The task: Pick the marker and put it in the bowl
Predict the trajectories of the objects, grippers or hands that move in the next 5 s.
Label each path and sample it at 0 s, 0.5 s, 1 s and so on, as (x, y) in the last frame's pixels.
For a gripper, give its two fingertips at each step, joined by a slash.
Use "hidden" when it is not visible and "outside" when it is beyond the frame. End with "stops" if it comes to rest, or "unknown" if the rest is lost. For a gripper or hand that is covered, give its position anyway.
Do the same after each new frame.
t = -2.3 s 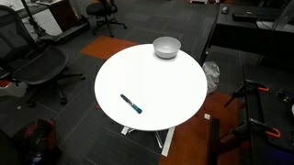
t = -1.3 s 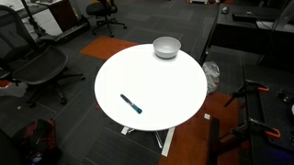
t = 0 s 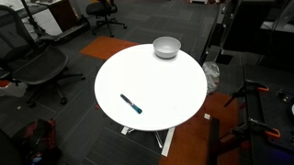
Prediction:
gripper: (222, 34)/(221, 61) (202, 58)/(186, 86) (173, 76)/(149, 101) (153, 82)/(130, 101) (143, 86)/(122, 104) (137, 92)/(120, 111) (137, 96)/(122, 113) (137, 99)/(123, 115) (137, 98)/(123, 112) (135, 96)/(121, 109) (133, 99)/(123, 108)

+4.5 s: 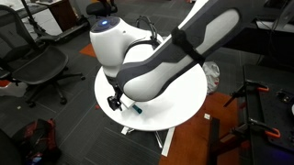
teal and black marker: (131, 104) (130, 104) (129, 104) (130, 100) (139, 78) (150, 59) (163, 45) (169, 40) (167, 39) (164, 38) (164, 43)
gripper: (135, 96)/(121, 109) (133, 98)/(123, 108) (128, 102)/(125, 105) (128, 99)/(126, 102) (136, 78)/(133, 80) (152, 53)/(148, 54) (163, 43)/(160, 44) (170, 39)/(167, 39) (169, 38)/(166, 38) (165, 36)/(162, 37) (166, 36)/(158, 37)

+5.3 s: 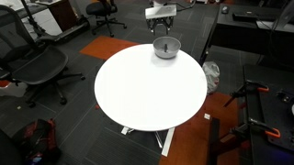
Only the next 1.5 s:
gripper: (167, 33)/(155, 34) (166, 21)/(150, 22) (168, 4)/(151, 5) outside

